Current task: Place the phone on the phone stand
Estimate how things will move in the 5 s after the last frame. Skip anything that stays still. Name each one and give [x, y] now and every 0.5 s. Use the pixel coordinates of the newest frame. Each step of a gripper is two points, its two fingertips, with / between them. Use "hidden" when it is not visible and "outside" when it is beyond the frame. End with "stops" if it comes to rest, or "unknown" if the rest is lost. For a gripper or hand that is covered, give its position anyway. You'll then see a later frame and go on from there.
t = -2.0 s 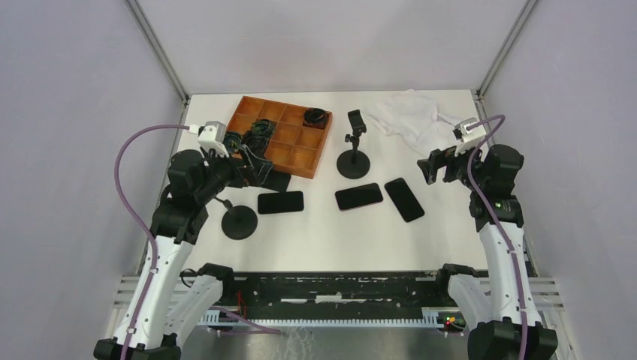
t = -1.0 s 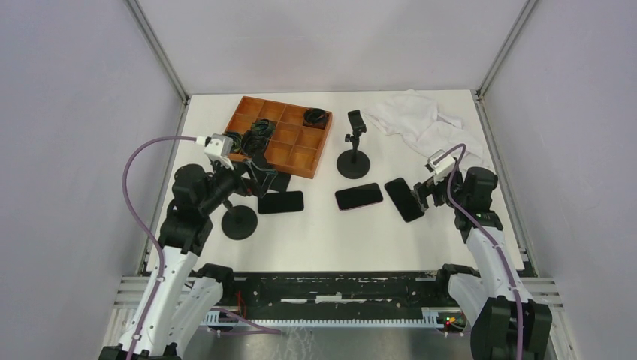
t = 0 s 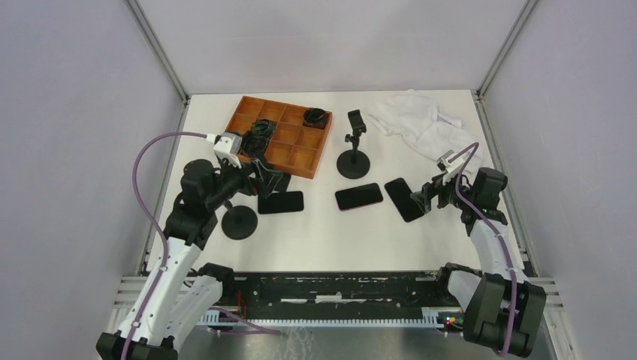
robot's left gripper: [257, 166]/[281, 173] [257, 166]/[280, 172] [257, 166]/[280, 172] [258, 169]/[281, 172] [277, 197]/[302, 198] [284, 194]/[294, 194] [277, 186]/[279, 186] [274, 189]/[275, 189] [279, 193]/[279, 193] [307, 199]/[307, 199] [324, 210]/[324, 210]
robot's right gripper: [411, 194]/[431, 178] [399, 203]/[415, 184] [399, 205]/[415, 184] [399, 205]/[415, 184] [397, 206]/[413, 185] stops

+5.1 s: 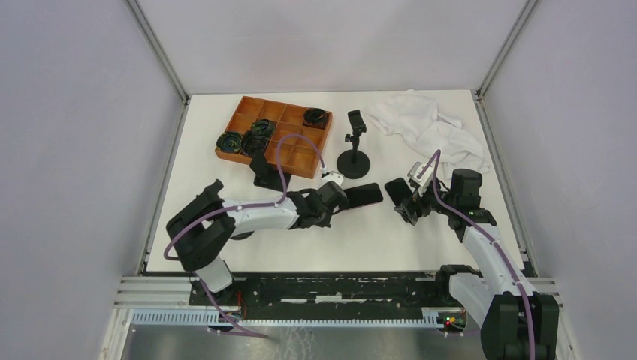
black smartphone: hidden hidden [288, 213] [289, 213] [301, 213] [317, 215] stops
robot's left gripper: [323, 216]/[323, 216] [288, 199]/[293, 200] [257, 204]/[261, 203] [257, 210]/[260, 209] [270, 209]/[273, 208] [292, 203]/[298, 201] [288, 197]/[305, 193] [286, 180]/[311, 176] [244, 144]/[276, 145] [236, 161]/[267, 163] [238, 160]/[269, 162]
robot's right gripper: [395, 208]/[410, 185] [395, 208]/[410, 185] [395, 208]/[410, 185] [395, 208]/[410, 186] [395, 209]/[410, 186] [395, 209]/[410, 186] [395, 209]/[410, 186] [392, 211]/[404, 187] [365, 210]/[367, 179] [330, 225]/[331, 196] [314, 219]/[323, 195]

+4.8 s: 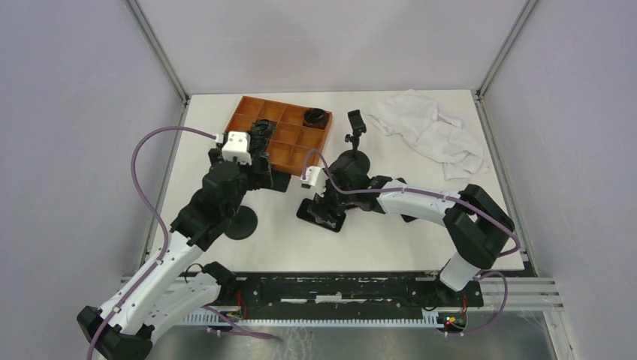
robot's left gripper: [238, 160]/[269, 162] [238, 160]/[269, 163] [238, 160]/[269, 162] [238, 160]/[269, 162] [239, 160]/[270, 163] [247, 161]/[277, 165] [272, 186]/[293, 177] [282, 208]/[297, 193] [294, 217]/[308, 201] [300, 219]/[311, 203] [309, 215]/[314, 207]
robot's right gripper: [318, 220]/[326, 195] [316, 224]/[326, 201] [315, 229]/[325, 206] [316, 228]/[324, 205] [318, 225]/[323, 207] [324, 220]/[331, 203] [325, 221]/[332, 206] [324, 224]/[331, 210] [324, 224]/[330, 211] stops

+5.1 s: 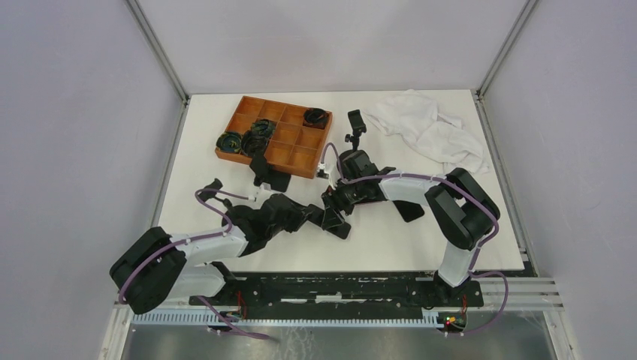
black smartphone: [326, 221] [326, 219] [326, 218] [319, 209] [307, 198] [290, 188] [273, 179] [269, 176] [268, 173] [264, 168] [262, 171]
robot's left gripper: [310, 214]/[313, 209] [313, 211]/[314, 209] [314, 207]/[315, 206] [307, 200]/[309, 200] [303, 181]/[305, 181] [287, 175]/[289, 175] [268, 164]/[270, 164] [265, 162]/[267, 162] [264, 163]/[266, 163] [260, 147]/[262, 147] [258, 161]/[260, 161]
robot's right gripper: [323, 226]/[328, 214] [324, 225]/[329, 214] [327, 227]/[330, 210] [339, 220]/[338, 198] [353, 220]/[351, 193] [360, 226]/[358, 197] stops

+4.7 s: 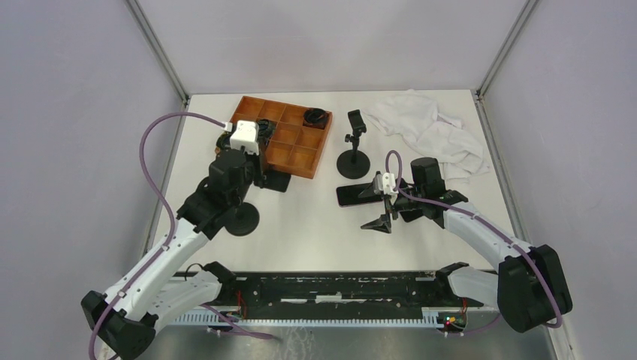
black smartphone: [262, 165] [263, 176] [265, 179] [267, 182] [258, 169] [259, 164] [260, 160] stops
robot's left gripper: [258, 152]/[260, 153] [261, 162]/[263, 162] [265, 165]/[267, 165] [266, 166]/[268, 167] [255, 156]/[256, 156] [251, 145]/[253, 145] stops

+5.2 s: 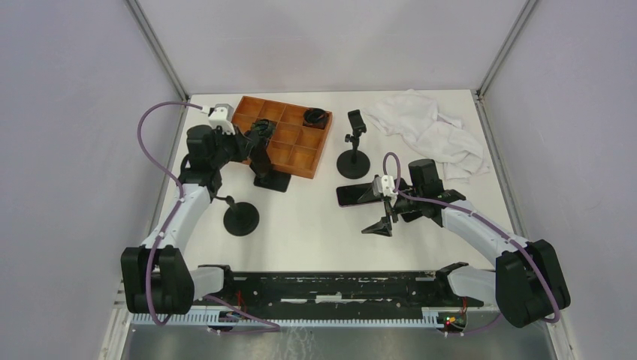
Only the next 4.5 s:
black smartphone: [260, 157] [260, 158] [260, 159] [260, 160] [261, 160] [270, 161] [277, 161] stops
robot's left gripper: [251, 141]/[253, 141] [251, 141]/[253, 141] [251, 142]/[253, 142] [250, 143]/[252, 143] [250, 145]/[253, 145] [247, 143]/[255, 143] [247, 144]/[255, 144] [249, 142]/[258, 141] [260, 144]/[270, 143] [267, 124]/[289, 122]

